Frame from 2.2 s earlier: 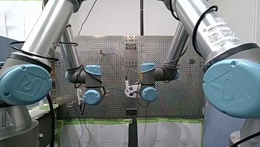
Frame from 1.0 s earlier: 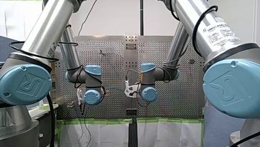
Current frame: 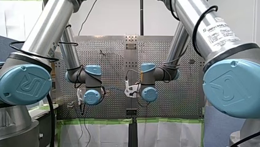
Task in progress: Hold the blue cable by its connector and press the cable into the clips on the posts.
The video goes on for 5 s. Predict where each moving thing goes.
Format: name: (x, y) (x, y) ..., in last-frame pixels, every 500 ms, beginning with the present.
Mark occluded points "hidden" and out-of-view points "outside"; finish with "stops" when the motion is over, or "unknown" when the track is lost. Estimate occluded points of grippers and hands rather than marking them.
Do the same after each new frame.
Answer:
robot's left gripper: (102, 90) (102, 90) (102, 90) (102, 90) (102, 90) (102, 90) (102, 90) (101, 101) (100, 103) (98, 95) (101, 82)
robot's right gripper: (139, 87) (139, 87) (139, 87) (139, 87) (139, 87) (139, 87) (139, 87) (144, 97) (146, 103) (141, 88) (134, 75)

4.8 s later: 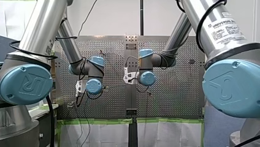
blue cable: (91, 108) (92, 103) (91, 100) (89, 98) (88, 97) stops
robot's left gripper: (100, 88) (100, 74) (98, 64) (98, 59) (99, 59) (97, 57) (98, 57) (97, 56) (97, 54) (97, 52) (96, 55)
robot's right gripper: (137, 77) (133, 74) (130, 70) (128, 65) (124, 59) (124, 57) (126, 56) (125, 56) (125, 54) stops

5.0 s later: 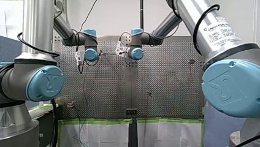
robot's left gripper: (96, 55) (96, 53) (94, 52) (94, 52) (94, 52) (95, 51) (95, 53) (95, 53) (94, 56) (92, 55) (91, 57)
robot's right gripper: (126, 53) (126, 53) (127, 52) (126, 52) (126, 51) (126, 53) (128, 53) (130, 56) (136, 56) (134, 56) (132, 54)

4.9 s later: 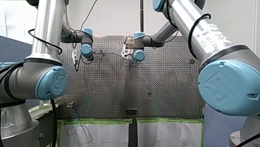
blue cable: (88, 93) (88, 94) (92, 97) (93, 97) (92, 97) (92, 97) (93, 97) (92, 97) (93, 97) stops
robot's left gripper: (91, 57) (91, 55) (98, 56) (101, 52) (100, 51) (100, 50) (101, 49) (105, 54) (106, 50) stops

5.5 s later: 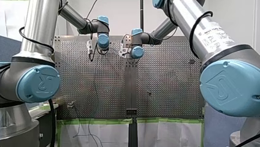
blue cable: (95, 97) (94, 96) (93, 95) (92, 93) (93, 93) (95, 91) (95, 90) (97, 89) (98, 89) stops
robot's left gripper: (106, 47) (107, 47) (113, 57) (117, 63) (120, 70) (125, 75) (128, 82) (131, 85) (134, 91) (136, 95) (138, 94)
robot's right gripper: (130, 55) (131, 58) (136, 65) (140, 72) (145, 76) (149, 81) (153, 87) (159, 95) (160, 94) (161, 94) (163, 94)

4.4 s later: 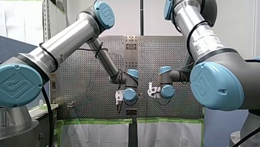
robot's left gripper: (135, 95) (138, 94) (138, 94) (141, 95) (143, 95) (143, 94) (144, 95) (144, 95) (144, 93) (144, 91) (141, 91)
robot's right gripper: (161, 94) (162, 94) (166, 97) (167, 96) (167, 94) (169, 94) (170, 93) (171, 92) (171, 91) (171, 90) (171, 88)

